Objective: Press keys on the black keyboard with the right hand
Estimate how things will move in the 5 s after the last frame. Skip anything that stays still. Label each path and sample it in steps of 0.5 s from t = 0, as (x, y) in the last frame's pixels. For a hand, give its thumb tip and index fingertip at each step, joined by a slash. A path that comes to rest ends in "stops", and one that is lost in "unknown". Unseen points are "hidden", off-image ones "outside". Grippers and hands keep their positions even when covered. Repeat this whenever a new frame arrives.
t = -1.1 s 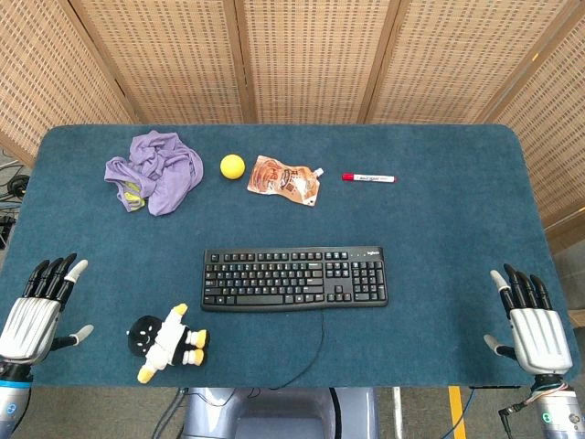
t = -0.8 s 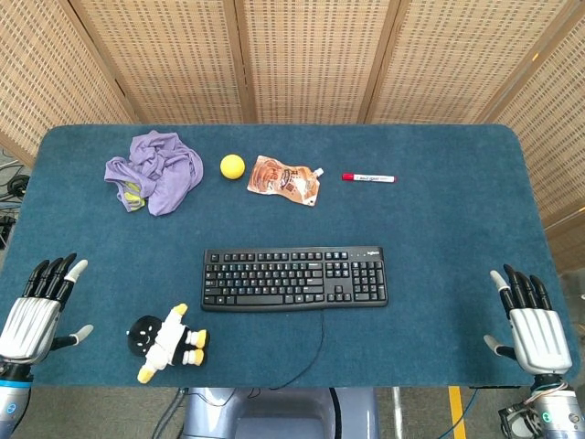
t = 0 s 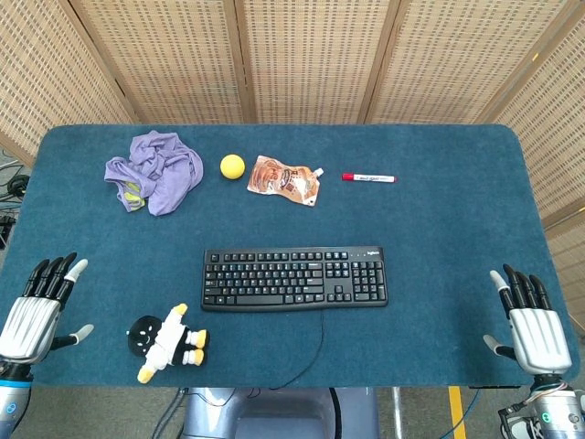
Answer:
right robot hand: (485, 338)/(493, 273) (480, 332)/(486, 270) (461, 292)/(458, 233) (418, 280)/(405, 229) (373, 285)/(354, 238) (354, 292)/(334, 249) (346, 291)/(326, 252) (343, 289)/(324, 252) (341, 287)/(323, 251) (338, 288)/(321, 254) (335, 290)/(317, 257)

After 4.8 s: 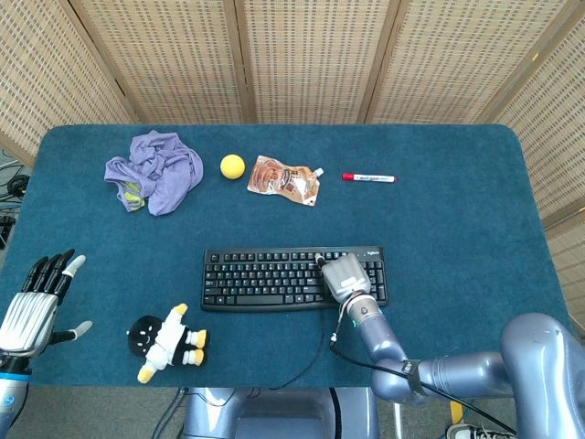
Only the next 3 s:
right robot hand: (335, 290)/(317, 257) (335, 289)/(318, 256) (335, 289)/(319, 256) (335, 286)/(319, 252) (356, 273)/(340, 229) (412, 287)/(402, 232) (474, 316)/(477, 254)

